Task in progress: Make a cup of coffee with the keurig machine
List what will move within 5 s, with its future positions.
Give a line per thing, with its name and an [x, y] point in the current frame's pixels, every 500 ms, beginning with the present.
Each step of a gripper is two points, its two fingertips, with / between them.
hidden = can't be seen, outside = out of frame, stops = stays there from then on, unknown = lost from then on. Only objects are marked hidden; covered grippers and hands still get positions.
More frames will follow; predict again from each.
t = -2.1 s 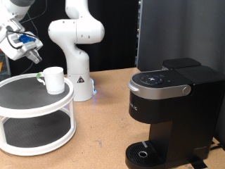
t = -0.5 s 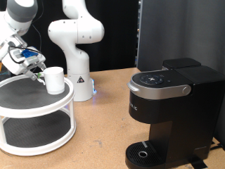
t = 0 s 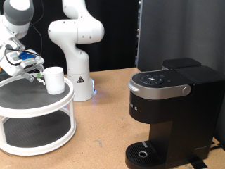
white mug: [54, 80] [54, 80] [53, 77] [53, 77] [56, 74] [62, 67] [61, 68] [72, 75] [85, 82] [95, 88] [97, 91]
gripper: [36, 79]/[46, 74] [35, 80]/[44, 76] [38, 79]/[41, 77] [39, 78]/[40, 78] [39, 78]/[40, 77] [43, 72]/[44, 71] [47, 65]/[48, 64] [47, 68]/[48, 67] [59, 74]/[60, 73] [72, 83]/[73, 82] [81, 84]/[82, 83]

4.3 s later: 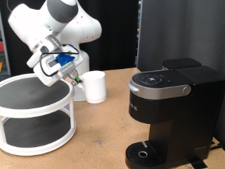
white mug: [94, 87] [96, 89] [99, 92] [103, 107] [107, 121] [114, 124] [121, 127] [129, 130] [135, 133] [137, 138] [139, 143]
gripper: [66, 80]/[67, 79] [79, 84]/[80, 83] [82, 82]/[83, 81] [82, 94]/[83, 93] [87, 110]/[88, 109] [92, 117]/[92, 116] [98, 121]/[99, 120] [106, 123]/[107, 122] [114, 125]/[115, 124] [118, 129]/[118, 128] [120, 134]/[121, 133]

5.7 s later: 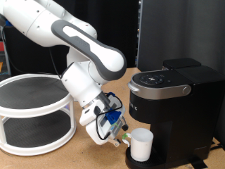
gripper: [122, 139]/[124, 136] [117, 140]/[123, 127] [105, 129]/[111, 115] [102, 127]/[110, 113] [102, 109]/[111, 96] [105, 83]/[113, 72] [104, 68]/[112, 58] [109, 64]/[110, 59] [114, 61]/[109, 56] [120, 55]/[109, 50] [134, 49]/[121, 44]

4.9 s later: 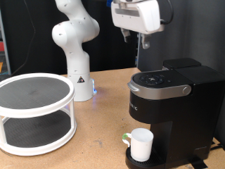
gripper: [130, 50]/[118, 45] [149, 46]/[134, 41] [164, 49]/[148, 42] [165, 61]/[149, 52] [162, 71]/[150, 65] [155, 76]/[153, 75] [151, 77]/[151, 77] [150, 78]/[150, 78] [149, 78]/[149, 78] [149, 78]/[149, 78] [145, 78]/[145, 78]

